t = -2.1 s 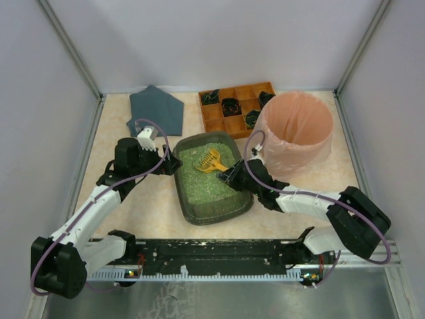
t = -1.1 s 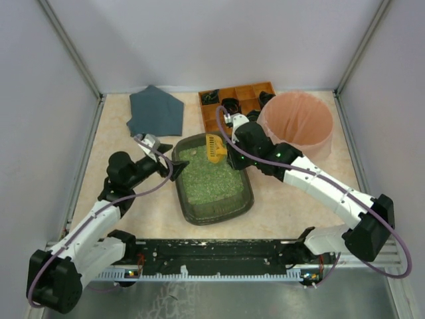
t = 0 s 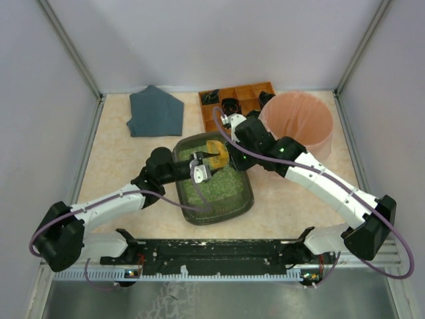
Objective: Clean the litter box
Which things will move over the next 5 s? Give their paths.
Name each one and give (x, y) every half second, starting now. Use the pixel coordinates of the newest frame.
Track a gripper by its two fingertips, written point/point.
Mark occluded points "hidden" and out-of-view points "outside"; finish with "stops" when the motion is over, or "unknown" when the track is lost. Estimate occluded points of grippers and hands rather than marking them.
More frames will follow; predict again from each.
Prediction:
yellow slotted litter scoop: (218, 154) (217, 154) (218, 154) (218, 158) (219, 161) (219, 162) (218, 160) (215, 158) (208, 154) (206, 151) (203, 152)
robot's left gripper: (220, 155)/(223, 167) (219, 151)/(222, 162) (220, 153)/(221, 157) (219, 156)/(221, 160) (220, 156)/(221, 160) (220, 156)/(221, 160) (214, 150)/(220, 163) (182, 137)/(197, 145) (171, 148)/(183, 149) (171, 154)/(185, 156) (176, 157)/(188, 159)
robot's right gripper: (231, 164)/(233, 163) (230, 165)/(233, 164) (230, 164)/(233, 162) (224, 154)/(235, 149) (222, 155)/(231, 152) (220, 151)/(226, 149) (221, 150)/(224, 150) (221, 145)/(224, 145) (213, 138)/(216, 138) stops

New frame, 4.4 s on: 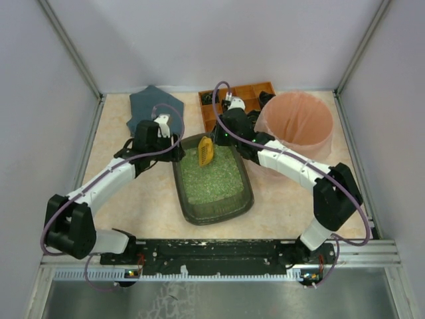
yellow slotted litter scoop: (207, 150) (203, 152) (200, 153) (197, 156) (195, 159) (199, 165) (205, 170) (211, 175) (211, 177) (217, 176) (224, 170)
grey-green litter clump: (193, 153) hidden hidden hidden hidden (192, 168) (195, 171) (198, 174) (198, 174) (204, 170) (213, 163)
robot's left gripper: (170, 152)/(184, 153) (175, 156)/(188, 158) (176, 161)/(186, 162) (176, 161)/(186, 163) (176, 161)/(186, 163) (176, 161)/(186, 163) (176, 155)/(188, 158) (177, 152)/(188, 155) (176, 151)/(188, 154) (175, 148)/(187, 151) (172, 146)/(185, 150)
robot's right gripper: (211, 135)/(214, 135) (211, 136)/(214, 136) (204, 135)/(207, 135) (200, 143)/(203, 142) (198, 148)/(200, 148) (206, 155)/(208, 155) (213, 160)/(215, 160) (223, 166)/(225, 167) (228, 167)/(229, 169) (238, 170)/(239, 172) (250, 172)/(250, 173)

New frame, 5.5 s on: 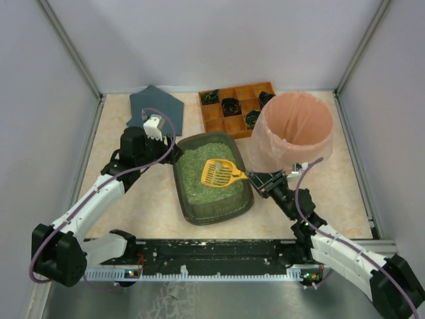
yellow slotted litter scoop: (222, 173) (221, 169) (220, 165) (219, 163) (218, 167) (217, 168) (218, 168) (218, 169) (220, 173) (219, 165) (220, 155)
grey-green litter clump: (218, 165) (220, 167) (222, 169) (222, 171) (216, 176) (213, 178) (214, 177) (214, 179) (216, 175) (216, 161) (216, 146)
robot's left gripper: (170, 148)/(184, 151) (169, 148)/(183, 150) (168, 147)/(183, 150) (164, 146)/(183, 149) stops
robot's right gripper: (246, 172)/(247, 173) (249, 162)/(249, 162) (250, 158)/(250, 159) (246, 160)/(246, 161) (241, 164)/(241, 165) (244, 168)/(244, 169) (243, 164)/(244, 165) (242, 165)/(242, 166) (245, 168)/(246, 169) (240, 166)/(241, 168) (246, 150)/(247, 151)

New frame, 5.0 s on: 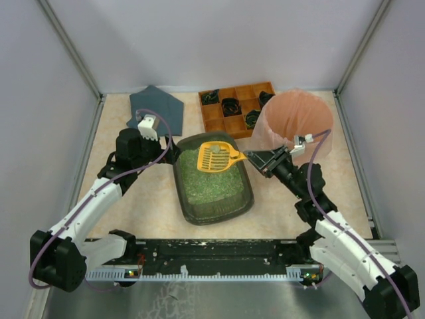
yellow slotted litter scoop: (218, 157) (241, 129) (268, 114) (290, 110) (291, 114) (294, 109) (266, 114) (221, 152) (212, 180) (207, 187) (205, 192)
grey-green litter clump: (215, 148) (240, 121) (269, 107) (292, 104) hidden hidden hidden hidden hidden hidden hidden
robot's right gripper: (245, 152)/(246, 153) (264, 129)/(265, 130) (303, 111)/(304, 113) (317, 111)/(318, 113) (308, 112)/(311, 113) (310, 102)/(314, 103) (279, 98)/(282, 97) (224, 139)/(227, 137) (213, 164)/(215, 161) (208, 172)/(208, 169) (200, 182)/(200, 180)

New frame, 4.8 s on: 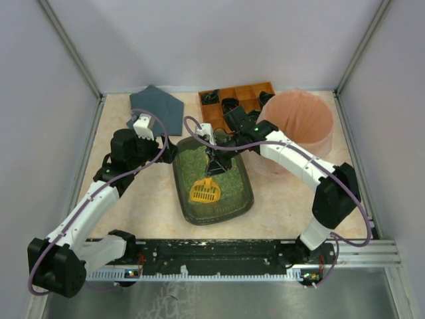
yellow slotted litter scoop: (206, 189) (203, 195) (201, 189) (211, 165) (216, 156) (218, 150) (215, 150) (211, 155) (209, 161) (207, 167) (210, 170)
robot's left gripper: (159, 144)/(178, 147) (159, 144)/(178, 147) (159, 144)/(178, 147) (159, 144)/(178, 148) (160, 145)/(179, 148) (162, 146)/(180, 150) (171, 154)/(184, 156) (176, 159)/(186, 161) (176, 161)/(185, 162) (176, 161)/(185, 162) (172, 155)/(186, 158)
robot's right gripper: (205, 176)/(205, 174) (198, 184)/(198, 181) (201, 173)/(202, 170) (209, 152)/(211, 150) (218, 140)/(220, 138) (218, 135)/(221, 134) (216, 134)/(218, 133) (212, 142)/(214, 141) (208, 148)/(211, 148) (211, 157)/(213, 157) (222, 168)/(224, 168)

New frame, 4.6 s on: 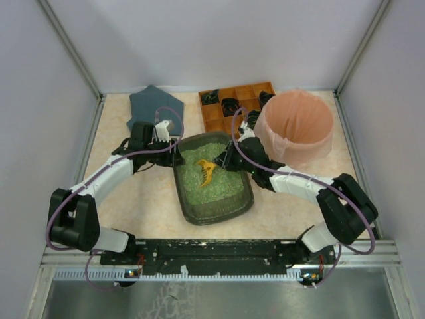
yellow slotted litter scoop: (208, 170) (211, 170) (215, 170) (218, 169) (220, 165) (218, 165) (215, 167) (212, 167) (210, 167) (211, 161) (215, 150)
grey-green litter clump: hidden hidden hidden (213, 161) (215, 157) (213, 158) (211, 160) (207, 160) (202, 160) (203, 159) (210, 156)
robot's left gripper: (176, 161)/(185, 162) (169, 152)/(184, 155) (164, 149)/(181, 151) (161, 143)/(179, 146) (158, 138)/(178, 140) (158, 138)/(177, 140) (158, 139)/(178, 141) (160, 139)/(179, 142) stops
robot's right gripper: (213, 161)/(216, 161) (226, 170)/(228, 171) (236, 169)/(237, 170) (243, 165)/(244, 166) (244, 163)/(244, 164) (246, 162)/(246, 163) (241, 163)/(241, 164) (240, 161)/(240, 162) (239, 162)/(240, 163) (238, 161)/(238, 162) (244, 152)/(244, 153)

